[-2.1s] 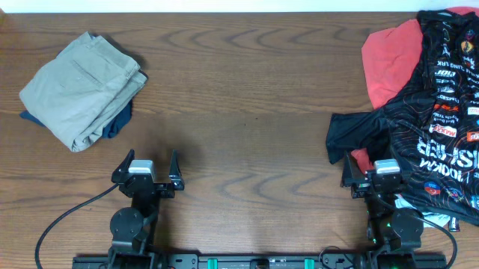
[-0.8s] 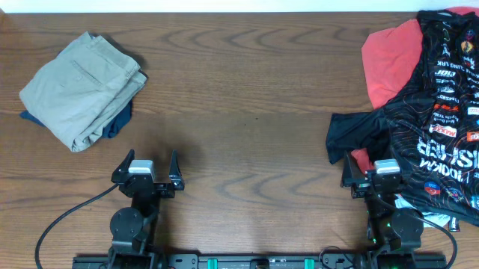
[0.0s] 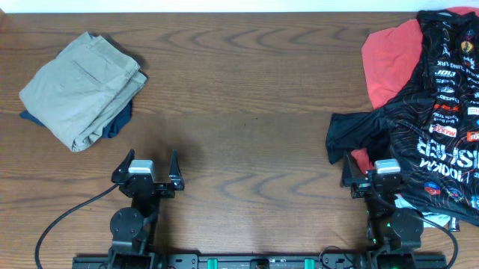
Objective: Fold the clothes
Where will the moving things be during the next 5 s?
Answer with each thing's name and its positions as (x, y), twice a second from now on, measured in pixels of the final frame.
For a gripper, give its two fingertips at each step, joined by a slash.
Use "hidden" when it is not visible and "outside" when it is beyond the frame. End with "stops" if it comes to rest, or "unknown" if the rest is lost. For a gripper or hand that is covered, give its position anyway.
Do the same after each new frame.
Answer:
black printed cycling jersey: (438, 127) (438, 127) (438, 127) (438, 127) (439, 126) (437, 120) (419, 117) (380, 130) (374, 129) stops
robot's left gripper: (134, 151)/(174, 152) (137, 157)/(176, 157) (137, 148)/(177, 148) (142, 149)/(181, 149) (143, 149)/(181, 149) (143, 149)/(181, 149) (143, 149)/(181, 149) (148, 149)/(185, 149) (172, 145)/(206, 149) (219, 143)/(248, 147) (258, 150)/(285, 148)
robot's right gripper: (346, 152)/(389, 147) (345, 154)/(386, 151) (345, 137)/(386, 134) (328, 137)/(360, 134) (341, 137)/(341, 137) (381, 78)/(381, 78) (316, 72)/(316, 72) (235, 86)/(235, 86) (247, 99)/(279, 84) (322, 102)/(362, 97) (345, 108)/(386, 108)

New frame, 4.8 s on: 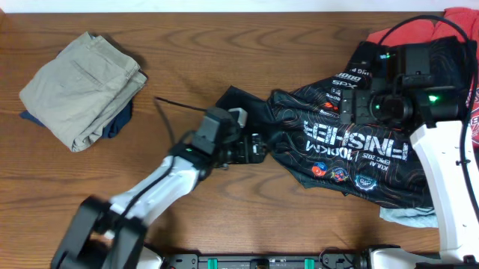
black printed cycling jersey: (372, 130) (372, 130) (372, 130) (372, 130) (372, 130) (367, 128) (267, 110) (253, 112) (253, 112) (250, 112) (243, 117)
robot's left gripper: (244, 147)/(271, 146) (272, 143)/(279, 142) (226, 109)/(227, 109) (229, 123)/(255, 116) (267, 130)/(288, 123) (258, 128)/(259, 128) (147, 64)/(167, 48) (201, 154)/(231, 139) (251, 179)/(280, 168) (256, 168)/(257, 167) (179, 184)/(180, 184)
robot's right gripper: (340, 107)/(381, 106) (345, 109)/(387, 110) (353, 108)/(395, 111) (358, 110)/(399, 114) (357, 113)/(399, 117) (357, 114)/(399, 118) (358, 114)/(399, 118) (358, 114)/(399, 118) (358, 115)/(399, 119) (358, 116)/(399, 121) (369, 120)/(401, 124)

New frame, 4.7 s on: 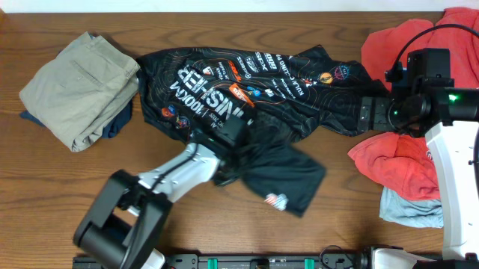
black printed cycling jersey: (249, 112) (239, 120) (232, 126) stops
red T-shirt: (427, 103) (427, 103) (428, 103) (433, 103) (437, 109) (441, 115) (444, 118) (448, 120) stops
light blue garment: (421, 203) (421, 203) (422, 204) (429, 209) (445, 222) (457, 233) stops
robot's left gripper: (239, 173)/(240, 173) (151, 177)/(152, 177) (144, 179)/(145, 178) stops
robot's right gripper: (359, 118)/(401, 122) (379, 119)/(386, 120) (374, 114)/(374, 114) (408, 147)/(408, 147) (433, 154)/(440, 160) (392, 95)/(393, 96) (390, 93)/(391, 93) (439, 109)/(450, 116) (376, 113)/(395, 124) (332, 149)/(354, 156) (330, 151)/(330, 151)

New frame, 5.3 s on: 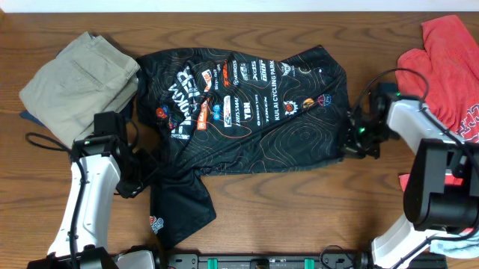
black printed cycling jersey: (232, 126) (244, 103) (254, 126) (272, 136) (339, 150) (333, 151) (333, 151) (332, 150) (329, 146) (300, 110) (293, 122)
robot's left gripper: (152, 180)/(152, 179) (135, 134)/(135, 133) (96, 107)/(97, 107) (110, 51)/(110, 51) (170, 43)/(170, 42) (237, 90)/(260, 86) (269, 115)/(294, 113) (289, 120)/(300, 120) (278, 112)/(279, 112) (214, 48)/(215, 48) (142, 80)/(143, 80)
robot's right gripper: (339, 155)/(339, 155) (388, 103)/(388, 103) (470, 77)/(470, 77) (446, 54)/(446, 54) (420, 32)/(420, 32) (417, 58)/(417, 58) (416, 66)/(416, 66) (415, 69)/(415, 69) (417, 71)/(417, 71) (432, 69)/(432, 69) outside

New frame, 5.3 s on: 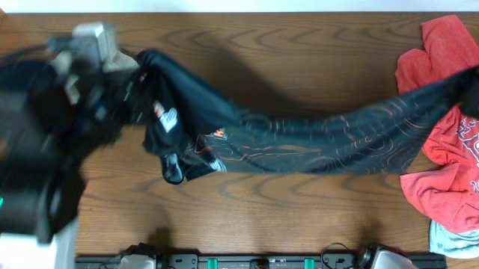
black printed cycling jersey: (288, 129) (280, 73) (262, 6) (277, 55) (278, 116) (280, 109) (280, 97) stops
robot's left gripper: (159, 61)/(160, 61) outside outside (179, 91)/(180, 91) (188, 174)/(189, 174) (183, 161)/(184, 161) (174, 108)/(189, 102) (160, 134)/(183, 125) (160, 148)/(184, 138) (159, 144)/(179, 136) (160, 145)/(176, 138)
robot's right gripper: (473, 66)/(473, 66) outside outside (435, 76)/(435, 76) (402, 156)/(402, 156) (404, 140)/(404, 140) (398, 100)/(411, 106) (394, 112)/(416, 120) (385, 134)/(404, 141) (386, 137)/(398, 142) (391, 124)/(405, 130)

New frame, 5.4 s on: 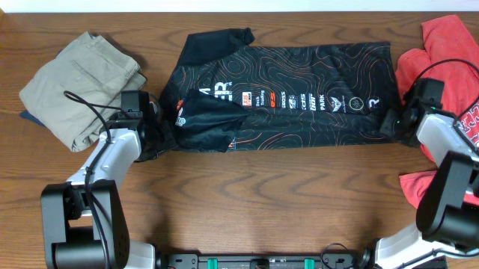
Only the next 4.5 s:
robot's right gripper: (385, 128)/(399, 134) (391, 131)/(392, 131) (398, 119)/(401, 120) (390, 123)/(400, 127) (390, 132)/(390, 132) (385, 87)/(402, 95) (388, 113)/(403, 119) (391, 119)/(397, 121) (392, 86)/(398, 89) (392, 123)/(402, 129)

